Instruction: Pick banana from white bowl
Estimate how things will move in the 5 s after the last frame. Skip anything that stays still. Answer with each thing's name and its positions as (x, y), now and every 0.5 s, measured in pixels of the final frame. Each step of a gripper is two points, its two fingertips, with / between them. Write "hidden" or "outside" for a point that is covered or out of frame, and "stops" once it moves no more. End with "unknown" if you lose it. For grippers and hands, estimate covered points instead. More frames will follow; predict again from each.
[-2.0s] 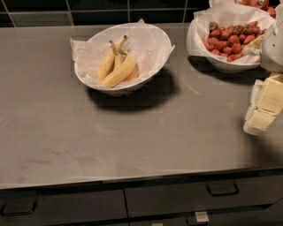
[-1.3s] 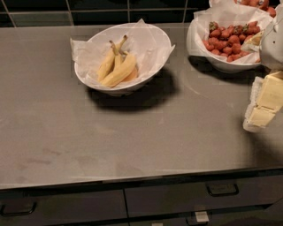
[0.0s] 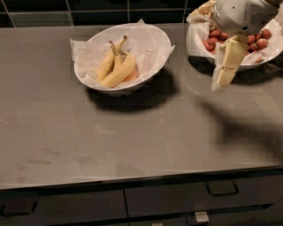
robot gripper: (216, 89)/(188, 19) (208, 85)/(179, 17) (191, 75)/(157, 12) (174, 64)/(139, 4) (170, 62)/(134, 4) (161, 56)/(124, 1) (152, 51)/(118, 0) (151, 51)/(116, 0) (148, 56)/(113, 4) (147, 60)/(111, 10) (146, 64)/(108, 18)

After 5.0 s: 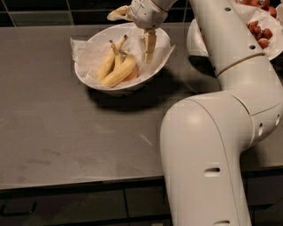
yellow banana: (121, 72) (121, 72) (121, 72) (121, 72) (121, 72) (120, 72) (119, 72) (118, 71) (119, 67) (120, 64) (121, 56)
robot gripper: (146, 64)/(108, 18) (140, 68)/(106, 25) (136, 70)/(107, 29) (132, 74)/(102, 33) (126, 81)/(99, 42) (125, 82)/(99, 48) (124, 82)/(100, 55) (122, 80)/(100, 59) (121, 77)/(105, 58) (120, 73)/(110, 56) (120, 67)/(114, 50)

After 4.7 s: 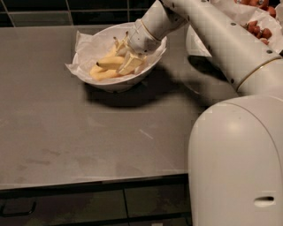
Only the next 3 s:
yellow banana: (120, 62) (121, 53) (123, 44) (122, 39) (119, 39) (117, 35) (115, 31)
robot gripper: (119, 72)/(111, 56) (121, 64)/(115, 46) (122, 56)/(118, 37) (121, 51)/(118, 30) (114, 51)/(113, 30) (111, 48)/(111, 26) (107, 45)/(109, 22)

